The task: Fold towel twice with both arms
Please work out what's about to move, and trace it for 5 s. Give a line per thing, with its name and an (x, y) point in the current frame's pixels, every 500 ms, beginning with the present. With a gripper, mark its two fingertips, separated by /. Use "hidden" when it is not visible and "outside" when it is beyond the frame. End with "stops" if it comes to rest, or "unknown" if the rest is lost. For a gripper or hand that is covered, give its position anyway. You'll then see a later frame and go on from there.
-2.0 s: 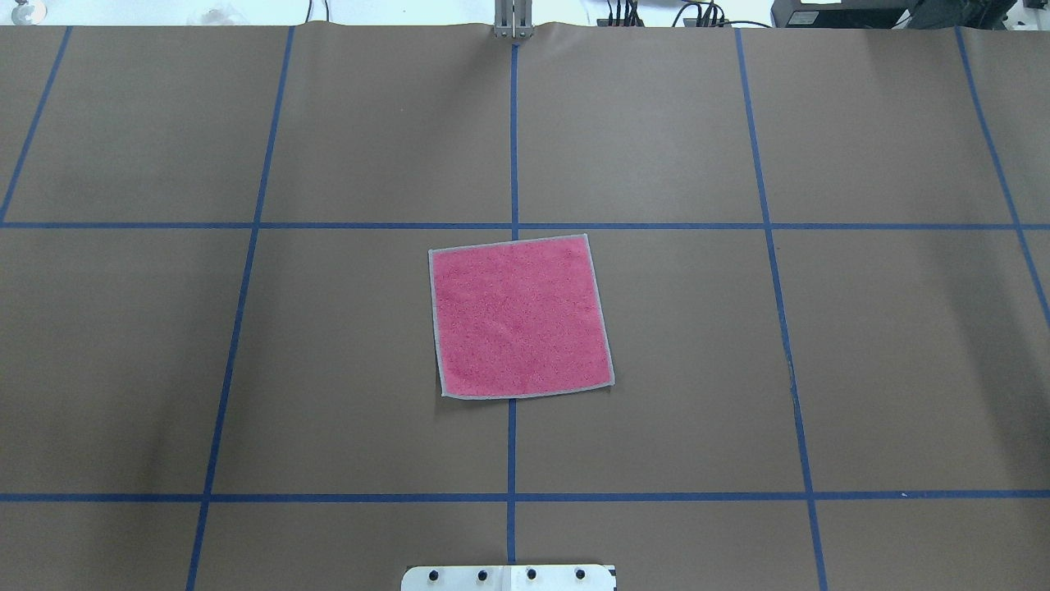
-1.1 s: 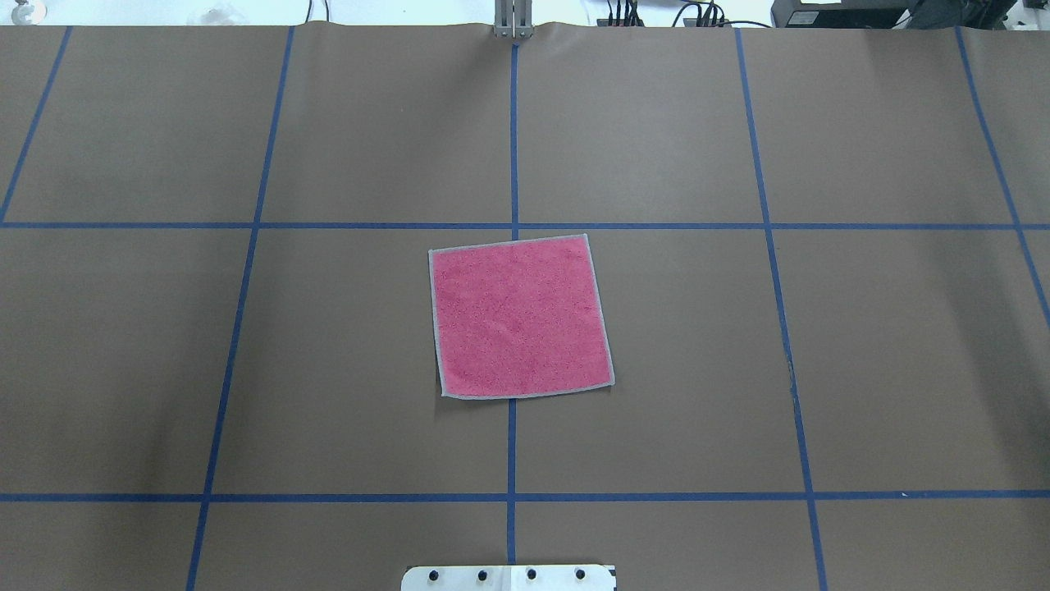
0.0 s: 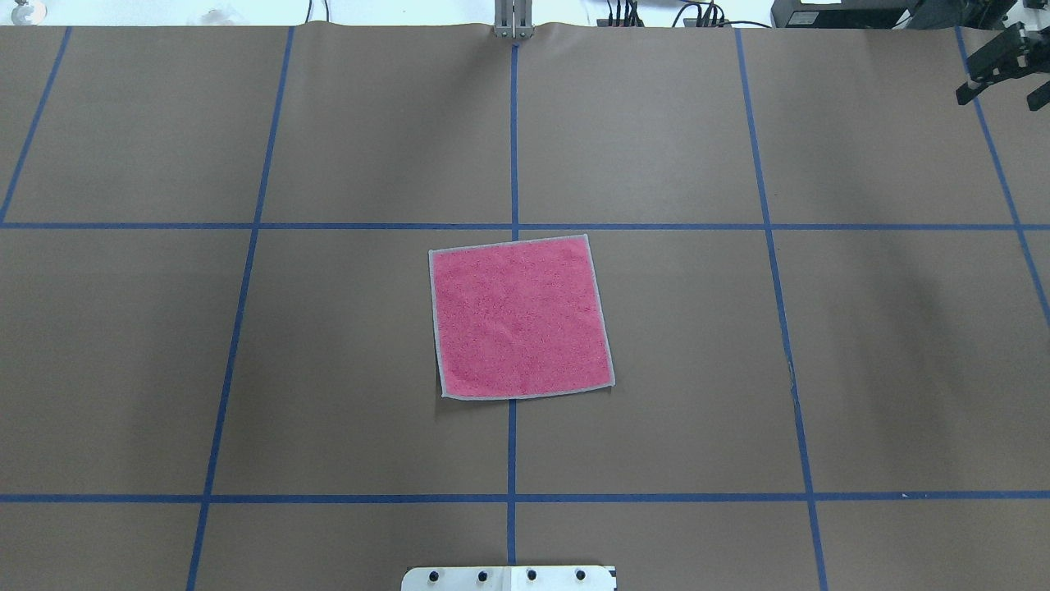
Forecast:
robot's left gripper: outside (155, 177)/(214, 181) (285, 273)/(342, 255) (388, 360)/(444, 337) (427, 398)/(480, 375) (436, 399)/(484, 378) (441, 398)/(479, 381) (454, 393)/(470, 386) (462, 388)/(462, 388) stops
robot's right gripper: (962, 103)/(1028, 108) (831, 138)/(887, 143) (710, 197)/(762, 214) (655, 252)/(707, 266) (631, 280)/(684, 291) (625, 286)/(677, 297) (623, 291)/(675, 301) (618, 302)/(671, 311) (610, 319)/(663, 328) (590, 355)/(644, 362) (585, 370)/(635, 376)

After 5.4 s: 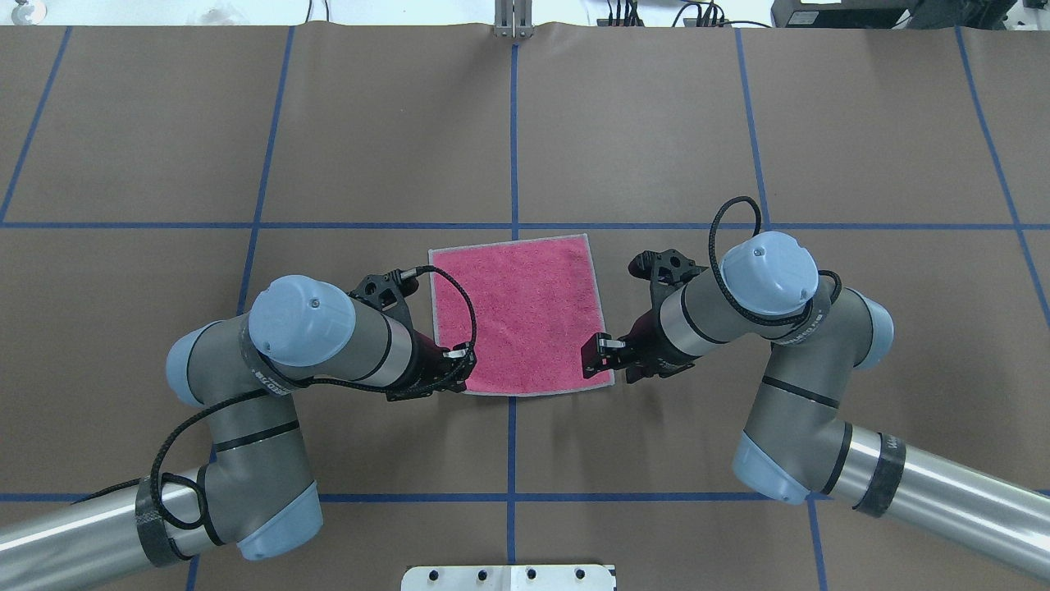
pink and grey towel: (520, 317) (520, 317) (520, 317) (520, 317) (520, 317) (520, 317) (520, 316) (518, 314) (518, 309) (517, 303) (515, 292)
robot's left gripper: (462, 385)/(462, 385) (462, 384)/(463, 384) (463, 384)/(463, 384) (463, 384)/(463, 384) (463, 384)/(463, 384) (462, 384)/(462, 383) (462, 383)/(462, 383) (462, 379)/(463, 379) (461, 375)/(462, 375) (452, 354)/(452, 354) (442, 323)/(443, 323)
robot's right gripper: (586, 372)/(627, 376) (583, 376)/(619, 380) (585, 377)/(617, 381) (586, 379)/(619, 382) (588, 379)/(620, 383) (589, 380)/(617, 383) (601, 382)/(601, 382) (597, 378)/(597, 378) (588, 376)/(588, 376) (591, 353)/(592, 353) (591, 318)/(592, 318)

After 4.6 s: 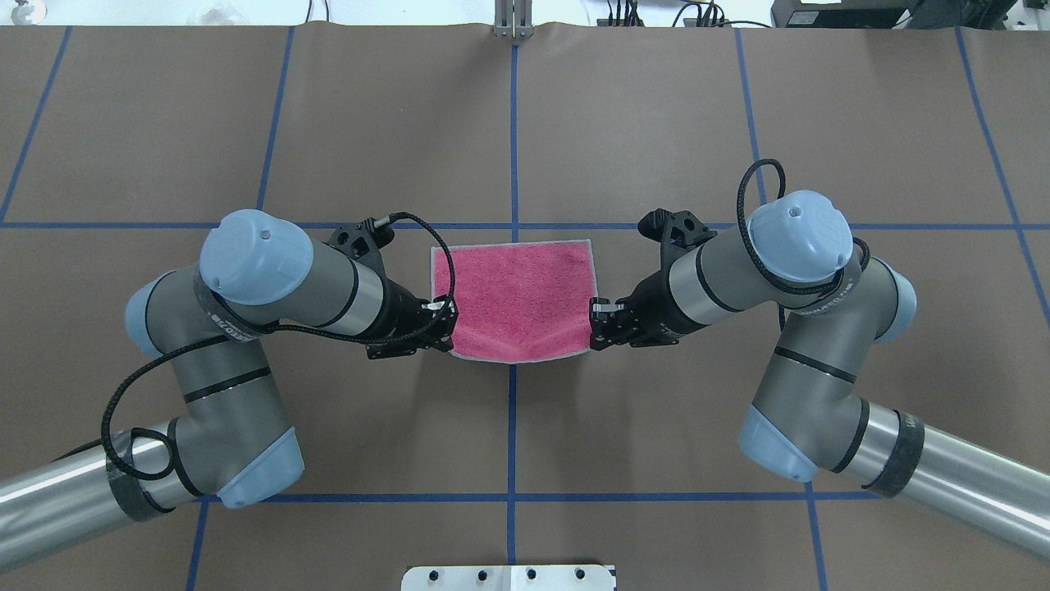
pink and grey towel: (517, 302) (515, 289) (514, 280) stops
robot's left gripper: (449, 346)/(450, 345) (440, 318)/(441, 318) (434, 308)/(434, 308) (436, 293)/(437, 293) (440, 280)/(440, 280) (438, 272)/(439, 272) (443, 267)/(443, 267) (441, 267)/(441, 267) (438, 268)/(439, 268) (432, 270)/(448, 260) (413, 273)/(463, 242)
robot's right gripper: (593, 345)/(593, 345) (591, 312)/(591, 312) (590, 279)/(591, 279) (590, 265)/(590, 265) (584, 259)/(584, 259) (582, 251)/(582, 251) (578, 247)/(579, 247) (581, 247)/(581, 247) (583, 247)/(583, 247) (579, 244)/(587, 247) (566, 227)/(609, 244)

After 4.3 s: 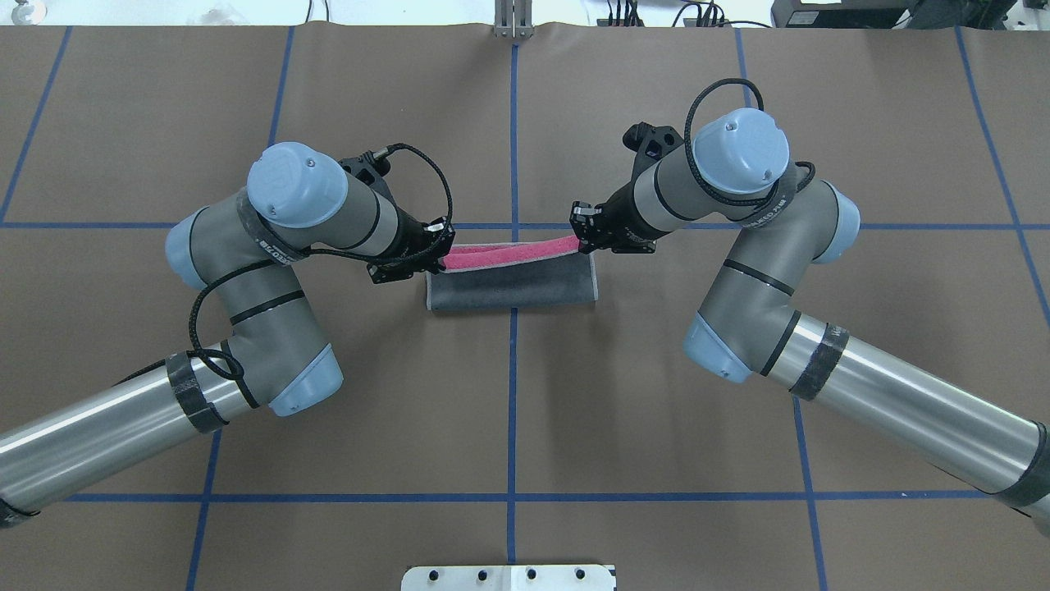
robot's left gripper: (437, 268)/(442, 265) (418, 274)/(459, 248) (416, 259)/(465, 227) (377, 206)/(427, 169) (313, 171)/(365, 137) (298, 177)/(352, 145) stops
robot's right gripper: (583, 247)/(583, 247) (571, 235)/(599, 245) (569, 214)/(621, 236) (578, 228)/(631, 253) (569, 265)/(623, 287) (569, 272)/(619, 292) (569, 272)/(615, 290) (567, 274)/(609, 290) (567, 276)/(607, 291) stops

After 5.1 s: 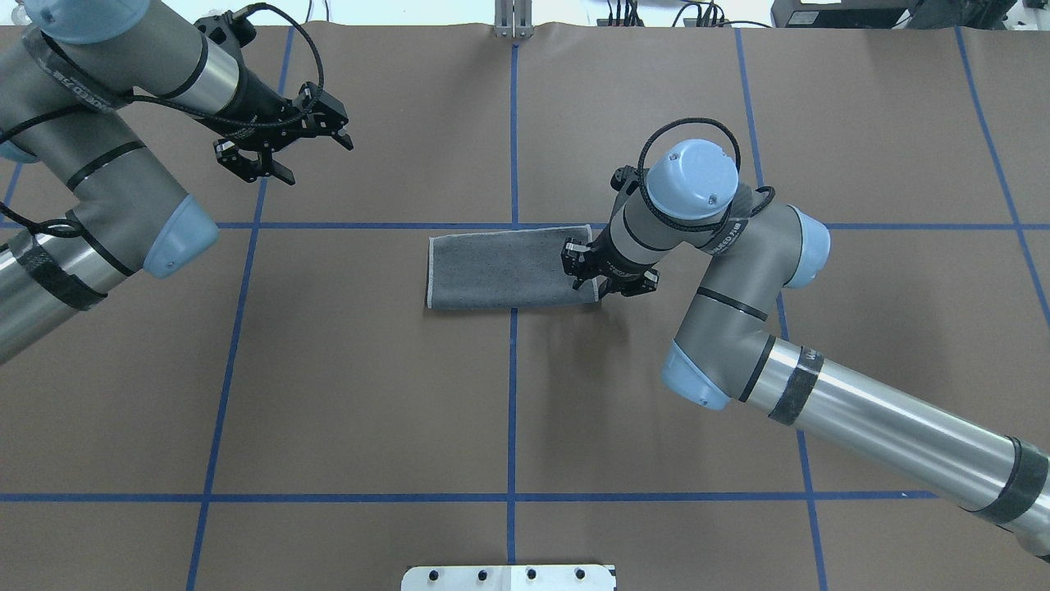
pink and grey towel: (512, 269) (507, 275) (503, 280) (491, 307) (479, 339) (467, 368) stops
robot's left gripper: (295, 179)/(348, 148) (294, 178)/(347, 146) (287, 170)/(340, 138) (282, 168)/(335, 136) (276, 171)/(329, 140) (268, 177)/(321, 147) (268, 177)/(321, 147) (283, 183)/(335, 150) (332, 262)/(382, 221) (370, 387)/(420, 347) (392, 463)/(445, 429)
robot's right gripper: (576, 284)/(601, 293) (585, 289)/(585, 290) (572, 308)/(572, 308) (537, 366)/(537, 367) (477, 413)/(478, 413) (440, 414)/(440, 414) (402, 383)/(441, 396) (467, 281)/(528, 310) (603, 204)/(660, 231) (634, 193)/(689, 218) (631, 197)/(686, 221)

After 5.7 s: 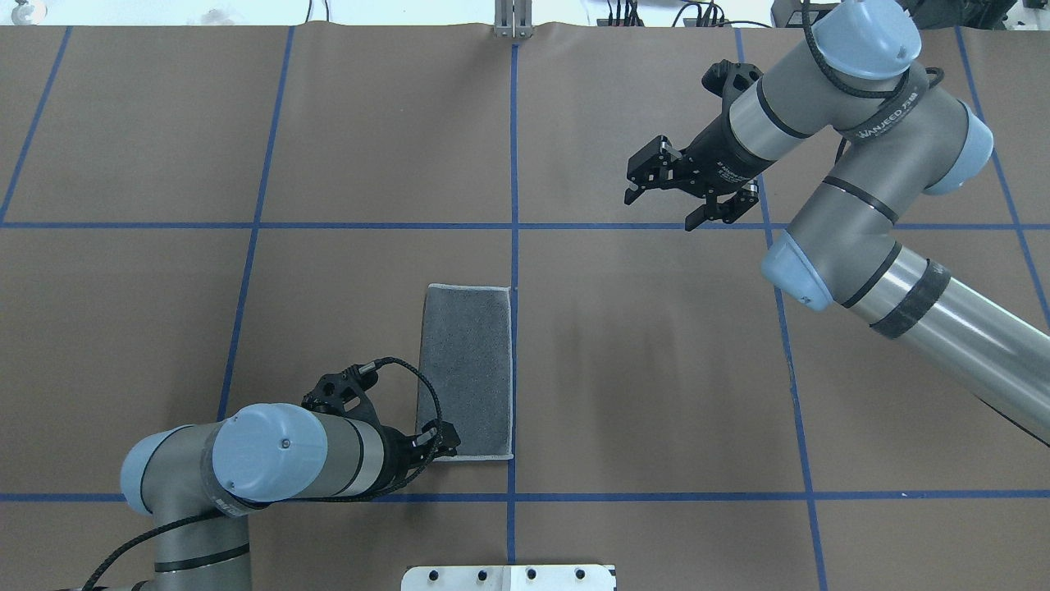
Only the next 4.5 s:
robot's left gripper: (408, 474)/(452, 447) (410, 464)/(447, 441) (412, 461)/(446, 440) (419, 460)/(451, 440) (419, 460)/(451, 440) (418, 459)/(448, 441) (418, 462)/(447, 443) (423, 462)/(447, 447) (439, 454)/(440, 454) (470, 433)/(471, 432)

